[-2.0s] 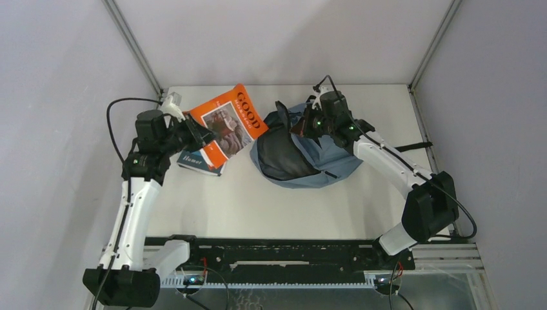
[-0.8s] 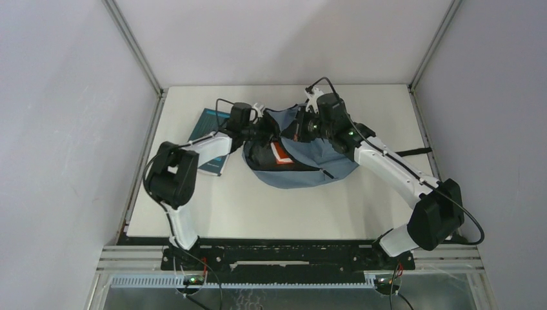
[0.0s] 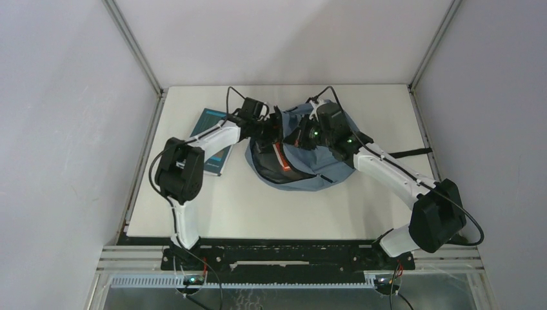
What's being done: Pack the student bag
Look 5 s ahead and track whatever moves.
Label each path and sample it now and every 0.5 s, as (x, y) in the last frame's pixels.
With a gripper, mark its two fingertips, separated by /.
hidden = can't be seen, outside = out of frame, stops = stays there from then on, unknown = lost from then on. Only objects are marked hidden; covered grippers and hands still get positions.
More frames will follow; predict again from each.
teal book: (211, 142) (211, 142) (211, 142) (211, 142) (211, 142) (211, 142) (211, 142) (211, 143) (210, 148) (213, 149) (217, 156)
blue-grey backpack: (303, 146) (304, 146) (305, 147) (305, 147) (305, 147) (310, 146) (323, 146) (333, 146) stops
robot's left gripper: (278, 151)/(295, 142) (258, 144)/(278, 141) (210, 145)/(233, 139) (205, 149)/(228, 144) (205, 147)/(228, 141) (205, 139)/(227, 134) (213, 106)/(234, 100) (223, 117)/(241, 112) (236, 150)/(256, 150) (220, 119)/(241, 115) (200, 120)/(216, 112)
robot's right gripper: (284, 141)/(284, 141) (297, 137)/(297, 137) (293, 144)/(293, 144) (299, 130)/(311, 132) (286, 148)/(296, 149) (309, 149)/(320, 153) (329, 145)/(342, 150) (323, 147)/(337, 151) (317, 147)/(329, 150) (301, 135)/(312, 138) (294, 144)/(306, 146)

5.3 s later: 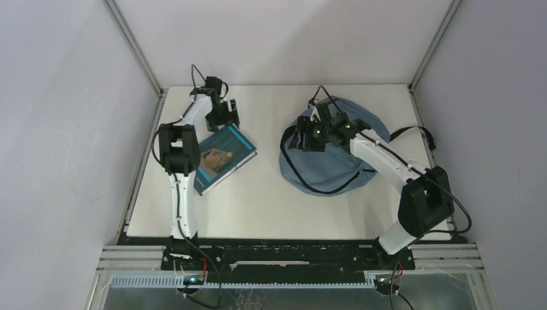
teal book: (219, 159) (220, 170) (219, 171) (218, 171) (221, 161) (232, 149) (237, 141) (231, 141) (228, 141) (224, 138) (231, 142)
robot's left gripper: (220, 132)/(238, 127) (219, 130)/(238, 126) (177, 171)/(195, 155) (182, 192)/(196, 174) (185, 187)/(198, 169) (183, 175)/(197, 158) (198, 166)/(206, 149) (206, 148)/(206, 147) (200, 144)/(200, 144) (199, 143)/(199, 143) (208, 144)/(208, 144)
robot's right gripper: (289, 148)/(302, 149) (250, 152)/(262, 151) (245, 157)/(257, 157) (245, 162)/(250, 163) (254, 153)/(254, 153) (273, 136)/(273, 136) (273, 131)/(273, 131) (272, 131)/(272, 131) (293, 141)/(304, 141) (295, 169)/(302, 165) (303, 157)/(303, 157)

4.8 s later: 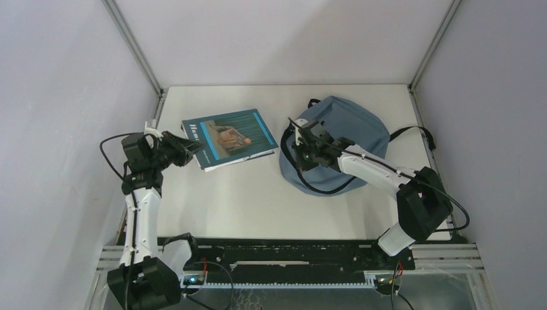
orange book: hidden hidden hidden (327, 146) hidden (328, 146) (328, 147) (328, 148) (313, 158) hidden (313, 156)
teal book: (229, 140) (234, 145) (231, 149) (231, 150) (233, 152) (237, 153) (240, 153) (253, 150) (267, 146) (291, 156) hidden
blue-grey backpack: (333, 146) (333, 146) (333, 146) (333, 146) (333, 146) (334, 146) (335, 146) (334, 147) (315, 155) stops
robot's left gripper: (204, 143)/(204, 143) (210, 146)/(211, 146) (203, 151)/(203, 151) (203, 153)/(203, 152) (209, 153)/(209, 152) (212, 153)/(213, 153) (215, 154)/(215, 153) (227, 150)/(227, 150) (241, 146)/(241, 145) (269, 153)/(270, 152) (292, 149)/(297, 144)
robot's right gripper: (299, 165)/(299, 165) (306, 141)/(306, 141) (287, 171)/(302, 165) (302, 159)/(310, 156) (301, 164)/(315, 160) (311, 158)/(329, 155) (319, 158)/(319, 158) (320, 139)/(320, 139) (300, 134)/(300, 134) (295, 132)/(295, 132) (293, 132)/(293, 132)

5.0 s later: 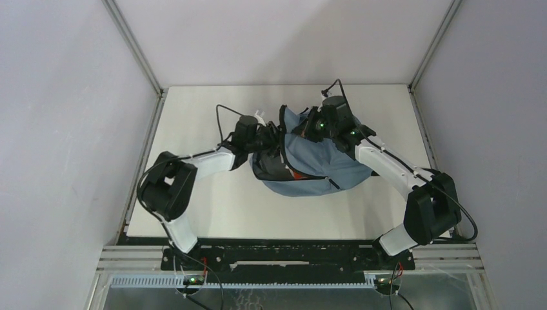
robot's left gripper: (292, 149)/(297, 144) (277, 169)/(293, 162) (243, 157)/(262, 151) (215, 152)/(235, 146) (270, 181)/(287, 186) (268, 176)/(285, 180) (265, 174)/(282, 174) (280, 174)/(298, 178) (306, 186)/(320, 191) (312, 192)/(323, 195) (309, 186)/(316, 188)
robot's right gripper: (293, 132)/(293, 132) (293, 133)/(293, 133) (293, 134)/(293, 134) (274, 144)/(287, 144) (339, 163)/(352, 170) (325, 176)/(338, 182) (303, 190)/(316, 193) (303, 186)/(316, 189) (347, 167)/(360, 176) stops

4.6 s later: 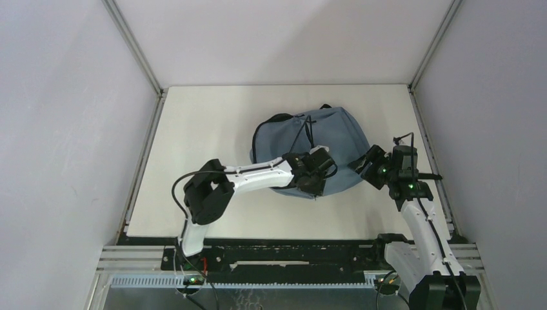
blue-grey backpack: (312, 152) (312, 152) (312, 152) (311, 152) (311, 152) (307, 154) (300, 157) stops
robot's left gripper: (310, 190)/(320, 192) (309, 186)/(316, 188) (314, 189)/(314, 189) (320, 189)/(320, 189) (306, 191)/(306, 191) (280, 193)/(280, 193) (272, 200)/(278, 202) (267, 196)/(282, 202) (270, 199)/(282, 202) (279, 196)/(279, 196) (276, 195)/(276, 195)
robot's right gripper: (350, 165)/(361, 174) (349, 165)/(361, 174) (344, 165)/(356, 175) (325, 172)/(335, 182) (336, 176)/(336, 176) (360, 167)/(360, 167) (334, 161)/(344, 168) (326, 175)/(335, 183) (328, 173)/(337, 181) (326, 177)/(336, 185) (310, 183)/(318, 189)

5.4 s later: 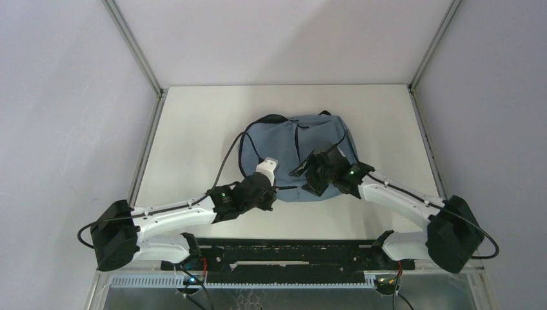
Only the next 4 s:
blue-grey backpack: (298, 158) (297, 158) (304, 157) (318, 154) (316, 153) (315, 153) (314, 153) (317, 159) (316, 159)
robot's left gripper: (275, 197)/(275, 197) (276, 203)/(276, 203) (272, 198)/(272, 198) (267, 194)/(267, 194) (264, 194)/(264, 194) (263, 190)/(263, 190) (258, 185)/(258, 185) (252, 170)/(252, 170) (252, 162)/(252, 162)
robot's right gripper: (291, 174)/(303, 187) (291, 185)/(291, 185) (310, 185)/(310, 185) (339, 176)/(340, 176) (303, 185)/(318, 179) (279, 200)/(289, 184) (283, 189)/(283, 189) (297, 193)/(297, 193) (295, 203)/(311, 185)

